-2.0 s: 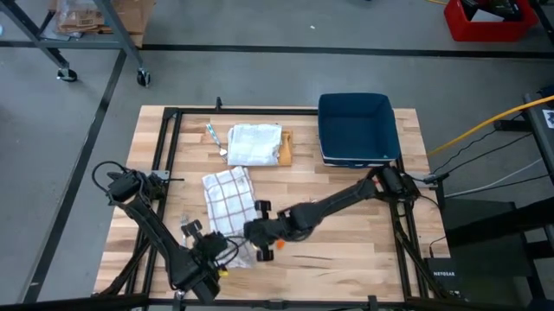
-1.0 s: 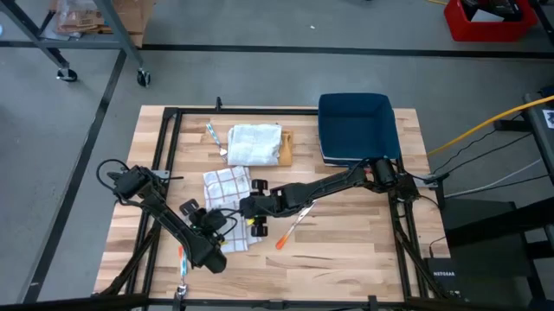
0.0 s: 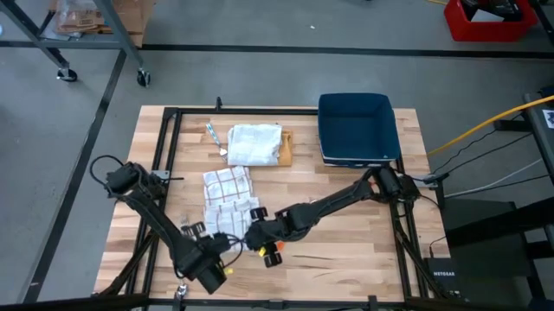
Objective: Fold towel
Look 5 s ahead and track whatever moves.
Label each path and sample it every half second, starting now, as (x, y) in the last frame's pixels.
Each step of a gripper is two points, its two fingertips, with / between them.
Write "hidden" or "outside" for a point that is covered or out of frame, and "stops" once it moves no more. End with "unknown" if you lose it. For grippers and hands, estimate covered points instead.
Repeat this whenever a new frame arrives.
white checked towel: (231, 209) (231, 209) (231, 210) (232, 211) (235, 218) (235, 247) (238, 263) (237, 260) (234, 249) (232, 243) (232, 241)
robot's left gripper: (210, 245)/(213, 251) (207, 253)/(209, 264) (213, 247)/(215, 259) (214, 243)/(216, 253) (215, 256)/(215, 257) (213, 289)/(213, 289) outside (212, 278)/(212, 278) (212, 254)/(212, 254) (210, 234)/(210, 234) (207, 233)/(209, 236)
robot's right gripper: (254, 248)/(251, 237) (256, 251)/(253, 240) (254, 247)/(251, 235) (256, 248)/(253, 237) (257, 254)/(257, 253) (261, 278)/(260, 277) (260, 294)/(260, 294) (251, 268)/(251, 267) (247, 242)/(247, 240) (246, 221)/(247, 220) (246, 223)/(246, 219)

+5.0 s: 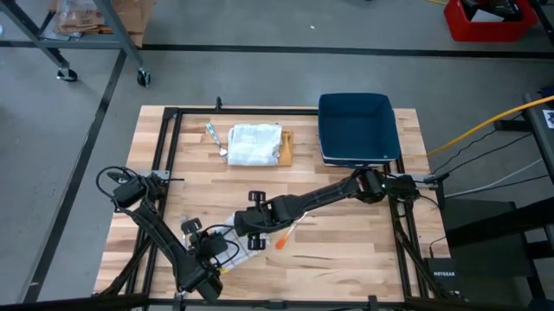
robot's left gripper: (207, 233)/(209, 236) (209, 226)/(214, 232) (223, 241)/(225, 244) (227, 249)/(229, 252) (221, 241)/(221, 241) (217, 223)/(217, 223) (218, 223)/(218, 223) (215, 222)/(215, 222) (197, 244)/(197, 244) (187, 240)/(187, 240) (182, 233)/(182, 233)
robot's right gripper: (246, 223)/(246, 219) (245, 217)/(246, 206) (246, 227)/(248, 216) (251, 229)/(252, 219) (241, 227)/(242, 217) (232, 213)/(234, 203) (242, 214)/(244, 204) (236, 212)/(239, 202) (252, 216)/(254, 206) (266, 217)/(268, 207) (264, 217)/(266, 207)

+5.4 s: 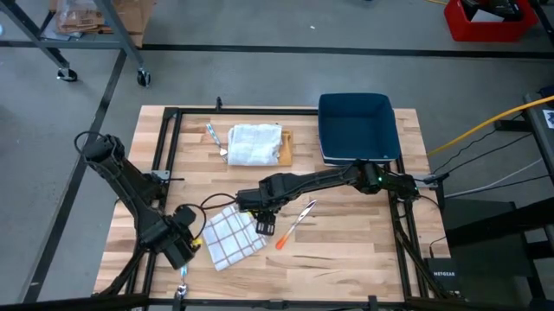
white checked towel: (233, 238) (233, 238) (233, 237) (234, 236) (235, 236) (235, 236) (234, 235) (233, 234) (232, 232) (232, 224) (233, 213)
robot's left gripper: (176, 229)/(183, 236) (197, 247)/(207, 249) (206, 246)/(215, 248) (209, 242)/(218, 244) (210, 240)/(219, 242) (210, 240)/(219, 242) (210, 240)/(219, 242) (210, 240)/(220, 242) (214, 237)/(221, 240) (219, 230)/(220, 230) (225, 217)/(225, 217)
robot's right gripper: (264, 217)/(266, 207) (270, 226)/(273, 217) (264, 226)/(267, 217) (260, 224)/(264, 215) (262, 229)/(266, 220) (269, 230)/(273, 222) (257, 225)/(261, 217) (257, 225)/(262, 217) (255, 226)/(259, 220) (241, 227)/(242, 225) (242, 213)/(242, 212)

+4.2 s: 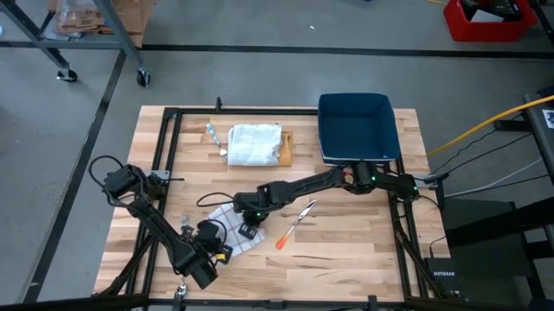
white checked towel: (231, 232) (232, 220) (233, 208) (239, 188) (246, 165) (252, 145) (256, 136) stops
robot's left gripper: (217, 236)/(220, 238) (220, 225)/(220, 225) (227, 210)/(227, 210) (230, 189)/(230, 189) (232, 165)/(233, 165) (243, 144)/(243, 144) (242, 136)/(243, 137) (235, 132)/(240, 135) (238, 121)/(243, 125) (243, 123)/(247, 126) (244, 134)/(248, 137)
robot's right gripper: (249, 224)/(250, 222) (241, 222)/(241, 221) (244, 203)/(244, 202) (252, 182)/(252, 181) (258, 160)/(259, 160) (267, 143)/(268, 142) (270, 132)/(271, 131) (270, 132)/(276, 128) (272, 125)/(279, 118) (263, 125)/(270, 118) (270, 134)/(276, 128)

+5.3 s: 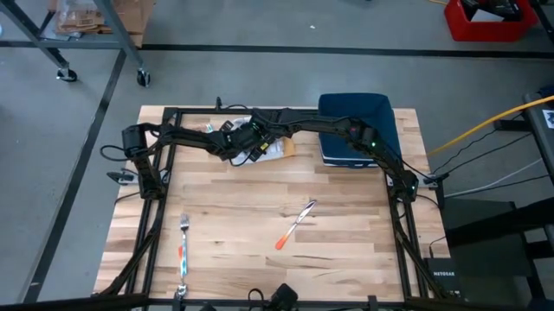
robot's left gripper: (244, 136)/(248, 139) (242, 128)/(246, 132) (241, 146)/(244, 150) (243, 154)/(246, 158) (246, 148)/(249, 152) (239, 135)/(242, 140) (228, 140)/(230, 145) (229, 148)/(231, 153) (229, 148)/(231, 153) (243, 152)/(246, 157) (255, 132)/(259, 136)
robot's right gripper: (271, 134)/(277, 128) (266, 127)/(273, 120) (265, 147)/(271, 139) (275, 157)/(280, 149) (270, 149)/(276, 141) (244, 124)/(251, 117) (246, 124)/(252, 117) (245, 128)/(251, 122) (251, 121)/(257, 114) (263, 107)/(270, 99) (282, 114)/(289, 106)

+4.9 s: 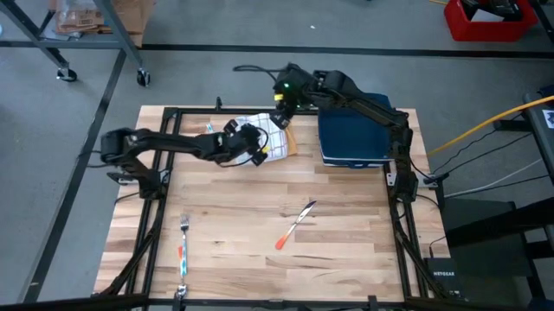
white checked towel: (261, 138) (261, 139) (261, 161) (259, 197) (258, 205) stops
plain white folded towel: (257, 142) (258, 143) (259, 165) (256, 200) (255, 208) stops
tan folded towel: (272, 141) (272, 142) (274, 164) (274, 201) (274, 209) stops
robot's left gripper: (255, 135)/(259, 139) (253, 136)/(257, 140) (254, 161)/(257, 165) (252, 193)/(255, 197) (250, 193)/(253, 198) (220, 194)/(222, 198) (214, 202)/(216, 207) (210, 197)/(210, 202) (204, 190)/(204, 196) (189, 166)/(191, 172) (200, 187)/(203, 191)
robot's right gripper: (277, 108)/(284, 100) (289, 120)/(295, 111) (291, 122)/(297, 113) (292, 148)/(296, 138) (293, 167)/(298, 157) (302, 187)/(307, 176) (325, 190)/(326, 178) (352, 179)/(351, 166) (371, 151)/(371, 137) (369, 161)/(373, 152) (331, 202)/(332, 195)

